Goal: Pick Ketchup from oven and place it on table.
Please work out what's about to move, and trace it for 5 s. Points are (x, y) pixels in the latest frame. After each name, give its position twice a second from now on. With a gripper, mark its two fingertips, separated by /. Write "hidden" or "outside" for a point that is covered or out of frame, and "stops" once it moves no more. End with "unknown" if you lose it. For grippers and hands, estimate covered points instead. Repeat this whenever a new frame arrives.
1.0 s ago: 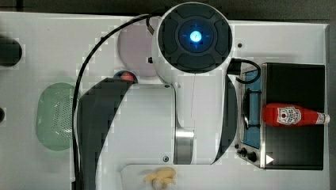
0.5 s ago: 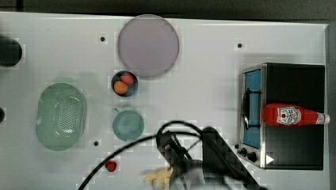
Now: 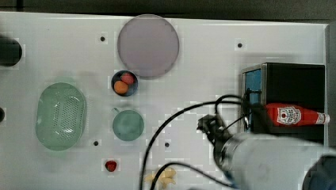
red ketchup bottle: (293, 115) (293, 115) (293, 115) (293, 115) (290, 113) (276, 104) (228, 89) (189, 103) (185, 111) (185, 109) hidden
gripper: (230, 159)/(213, 126) (284, 135)/(277, 103) (303, 128)/(299, 98) (293, 131)/(293, 104) (292, 128)/(292, 110) (280, 119)/(277, 101) (220, 100)/(212, 81) (184, 114)/(179, 97) (180, 125)/(176, 112) (182, 118)/(178, 104) (186, 117)/(180, 95)

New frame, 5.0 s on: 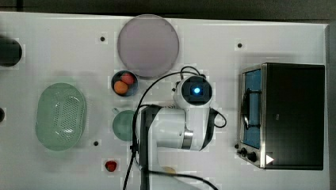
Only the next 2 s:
gripper: (186, 116)/(181, 93) (189, 98)/(180, 67) (195, 105)/(185, 67) (200, 112)/(191, 76) (197, 110)/(188, 74)

